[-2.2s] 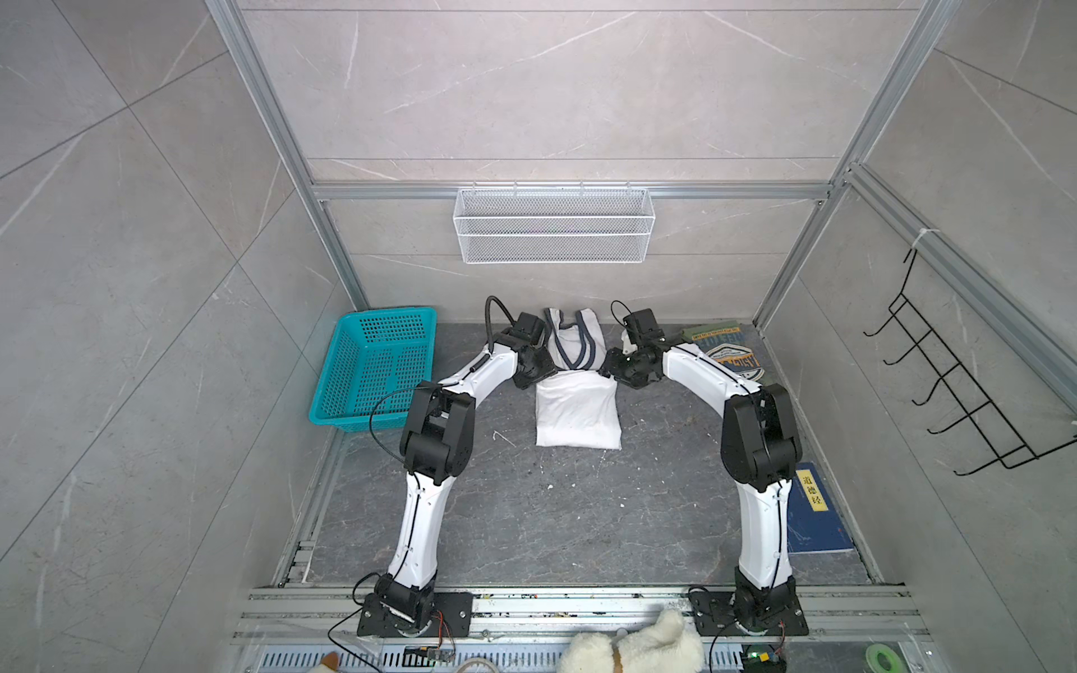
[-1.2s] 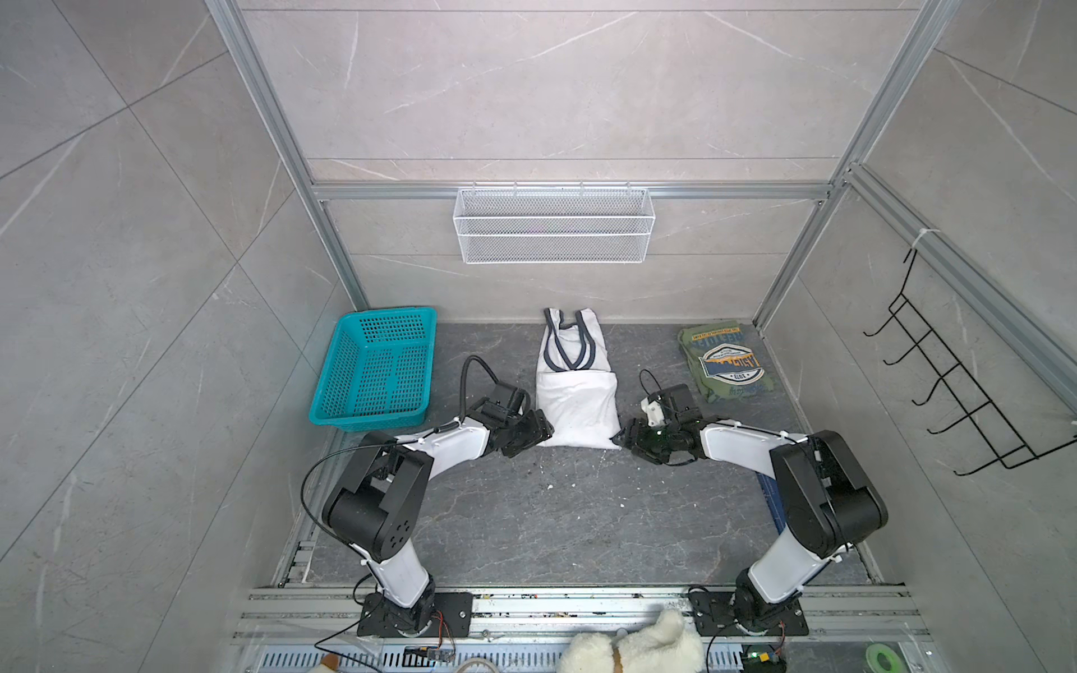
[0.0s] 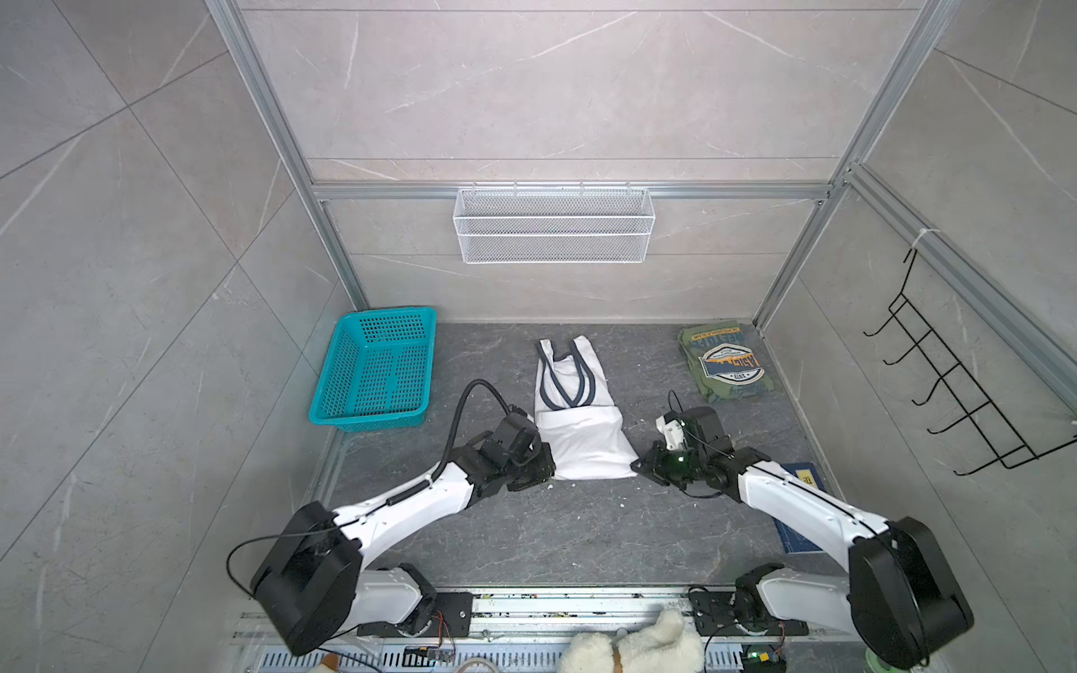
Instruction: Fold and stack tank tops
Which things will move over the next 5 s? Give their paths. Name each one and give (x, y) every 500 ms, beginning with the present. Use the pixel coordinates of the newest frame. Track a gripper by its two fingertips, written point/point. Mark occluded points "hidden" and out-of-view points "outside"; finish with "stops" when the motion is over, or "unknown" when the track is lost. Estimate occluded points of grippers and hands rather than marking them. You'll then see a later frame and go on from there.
white printed tank top: (581, 416) (581, 421) (575, 414) (571, 405) (574, 396) (575, 388) (575, 383) (574, 382) (574, 381) (576, 381) (605, 382)
left gripper: (555, 471)/(552, 476) (552, 454)/(549, 461) (543, 415)/(539, 422) (536, 379)/(532, 385) (539, 366)/(536, 373) (542, 356)/(539, 363) (544, 345)/(536, 355) (542, 340)/(530, 353) (542, 353)/(533, 367) (551, 369)/(545, 380) (584, 371)/(578, 380)
right gripper: (631, 464)/(634, 471) (636, 444)/(640, 451) (620, 410)/(624, 416) (608, 377)/(611, 384) (609, 364)/(612, 371) (605, 352)/(609, 358) (598, 340)/(605, 350) (603, 340)/(611, 352) (606, 355)/(612, 368) (602, 369)/(609, 380) (632, 371)/(637, 382)

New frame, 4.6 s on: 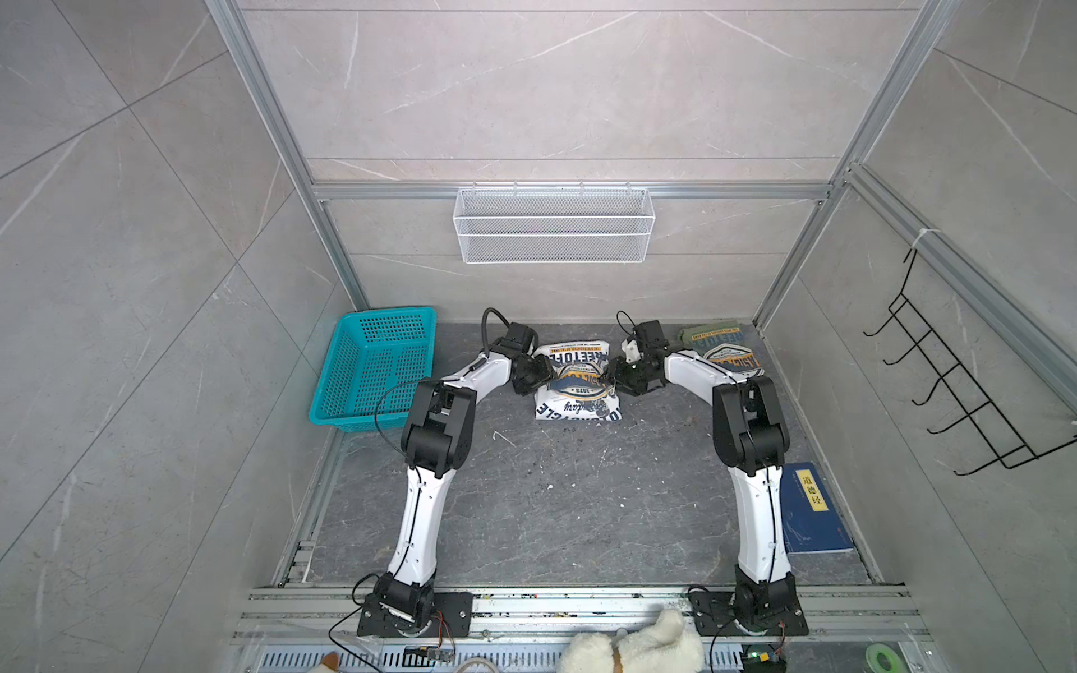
white printed tank top: (577, 382) (612, 382) (614, 382) (614, 382) (617, 380) (641, 375) (667, 359) (693, 343) (718, 340) (728, 338) (753, 339)
green printed tank top: (725, 362) (725, 362) (725, 362) (725, 362) (725, 362) (725, 362) (725, 362) (725, 362) (732, 362) (740, 362) (748, 363)
left gripper: (555, 370)/(549, 380) (591, 372)/(586, 380) (586, 372)/(581, 380) (588, 370)/(583, 378) (587, 373)/(582, 383) (569, 394)/(565, 407) (562, 404)/(560, 416) (555, 414)/(555, 426) (555, 419)/(555, 431) (553, 430)/(552, 444) (551, 432)/(549, 445)
right gripper: (602, 370)/(609, 380) (640, 372)/(644, 382) (633, 367)/(641, 380) (623, 369)/(629, 382) (629, 378)/(633, 385) (651, 368)/(654, 375) (673, 356)/(676, 363) (695, 345)/(698, 352) (723, 344)/(726, 351) (735, 340)/(737, 347) (764, 333)/(766, 340)

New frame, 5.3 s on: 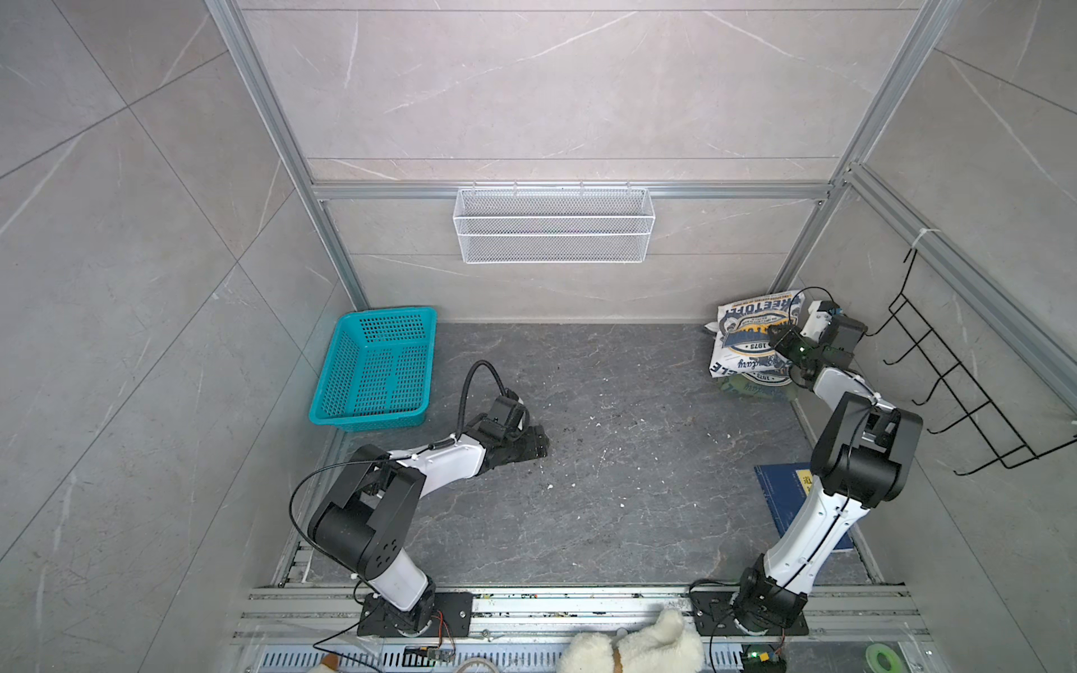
white printed tank top: (756, 340) (752, 350) (750, 350) (749, 350) (748, 351) (747, 353) (745, 355) (721, 356) stops
green printed tank top: (749, 363) (749, 363) (749, 363) (749, 363) (748, 363) (747, 363) (745, 363) (723, 363) stops
left gripper: (547, 439)/(545, 454) (547, 439)/(545, 454) (548, 442)/(547, 458) (549, 444)/(549, 459) (550, 445)/(550, 460) (550, 446)/(549, 462) (550, 448)/(549, 464) (549, 446)/(547, 463) (531, 440)/(531, 460) (483, 432)/(490, 453) (456, 429)/(467, 445)
right gripper: (769, 333)/(771, 340) (771, 337)/(771, 345) (752, 339)/(753, 348) (744, 340)/(746, 350) (744, 340)/(746, 350) (737, 340)/(740, 350) (730, 340)/(734, 350) (705, 341)/(707, 351) (710, 353)/(710, 366) (704, 396)/(701, 413) (680, 424)/(678, 443)

